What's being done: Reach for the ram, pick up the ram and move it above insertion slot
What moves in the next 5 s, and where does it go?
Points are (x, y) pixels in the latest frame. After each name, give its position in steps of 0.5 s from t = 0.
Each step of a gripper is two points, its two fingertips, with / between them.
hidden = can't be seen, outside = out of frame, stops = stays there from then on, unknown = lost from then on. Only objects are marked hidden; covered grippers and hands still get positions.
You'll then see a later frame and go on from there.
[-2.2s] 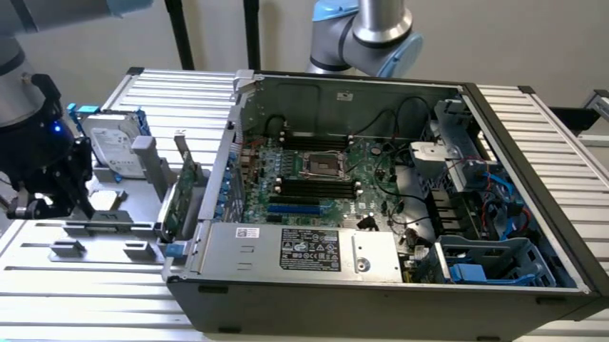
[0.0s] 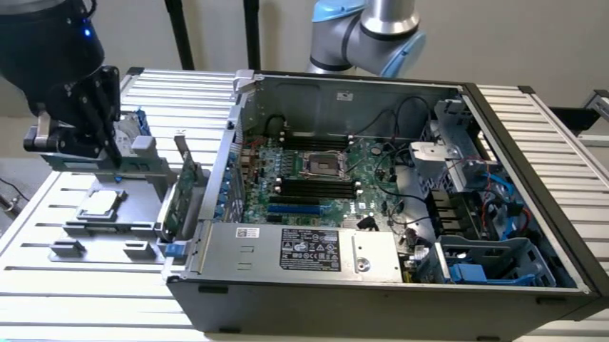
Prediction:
green RAM stick: (107, 164) (118, 152) (134, 145) (154, 143) (175, 143) (196, 140) (216, 136) (230, 130) (245, 124) (259, 119) (273, 115)
gripper: (119, 165)/(118, 168) (134, 152)/(133, 154) (152, 144)/(151, 146) (173, 141)/(172, 144) (195, 142)/(194, 144) (216, 141)/(216, 143) (235, 137)/(234, 139) (251, 132)/(250, 134) (263, 126)/(263, 128) (275, 120)/(275, 122) (288, 115)/(288, 117)

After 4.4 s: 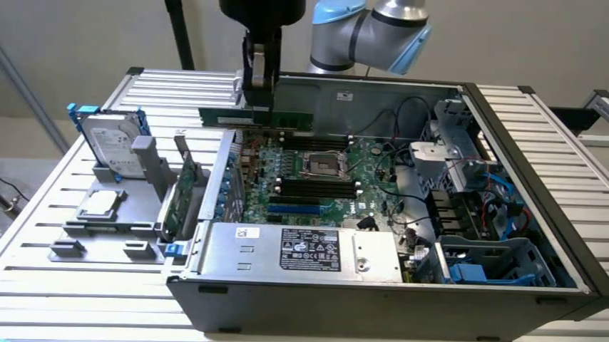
green RAM stick: (256, 120) (270, 116) (285, 114) (298, 115) (305, 118) (311, 120) (316, 123) stops
gripper: (272, 121)/(272, 123) (285, 116)/(285, 118) (301, 114)/(301, 116) (313, 115)/(313, 117) (318, 119)/(319, 121) (323, 122)/(324, 124) (328, 124)/(329, 126) stops

